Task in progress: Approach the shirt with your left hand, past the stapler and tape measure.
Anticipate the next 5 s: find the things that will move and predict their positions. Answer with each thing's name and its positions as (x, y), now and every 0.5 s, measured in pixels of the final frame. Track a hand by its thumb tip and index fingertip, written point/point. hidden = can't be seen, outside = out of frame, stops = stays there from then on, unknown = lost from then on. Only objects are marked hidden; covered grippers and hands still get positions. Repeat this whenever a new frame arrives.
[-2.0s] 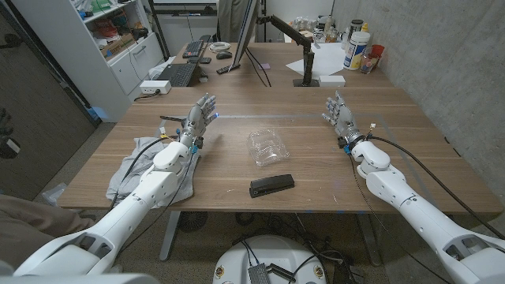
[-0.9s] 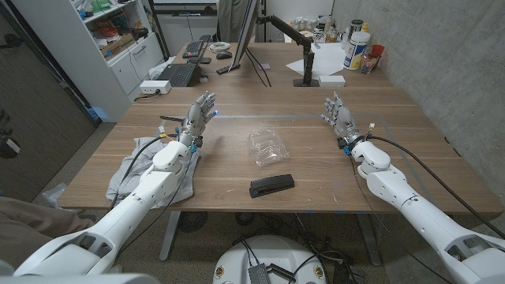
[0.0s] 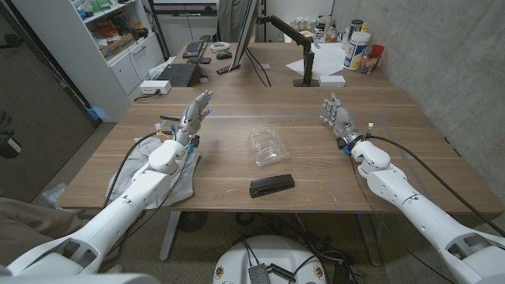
left five-fingered robot hand: (208, 90)/(212, 92) (208, 90)/(211, 92) (208, 89)/(208, 88) (206, 91)/(204, 88) (205, 94)/(202, 88) (204, 97)/(199, 90) (205, 101)/(199, 92) (206, 105)/(201, 95) (206, 110)/(201, 99) (205, 115)/(201, 103) (205, 119)/(200, 106)

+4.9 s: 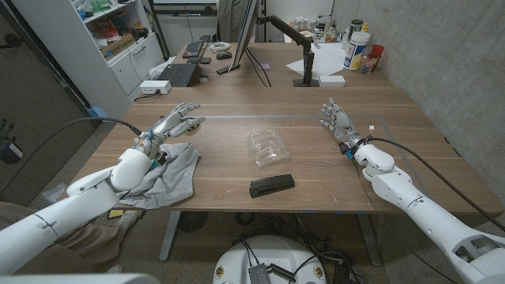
left five-fingered robot hand: (205, 118)/(200, 106) (203, 122)/(198, 109) (200, 129)/(194, 114) (199, 132)/(191, 116) (196, 135)/(189, 119) (194, 139)/(186, 122) (192, 143)/(183, 125) (189, 146)/(180, 127) (185, 148)/(176, 129) (181, 151)/(172, 131) (180, 152)/(169, 133)

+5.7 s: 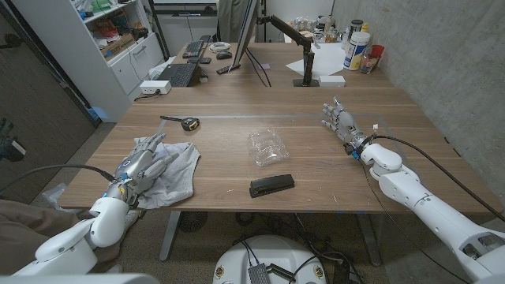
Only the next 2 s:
left five-fingered robot hand: (177, 155)/(165, 135) (176, 155)/(163, 137) (175, 156)/(162, 140) (173, 157)/(160, 142) (172, 159)/(159, 144)

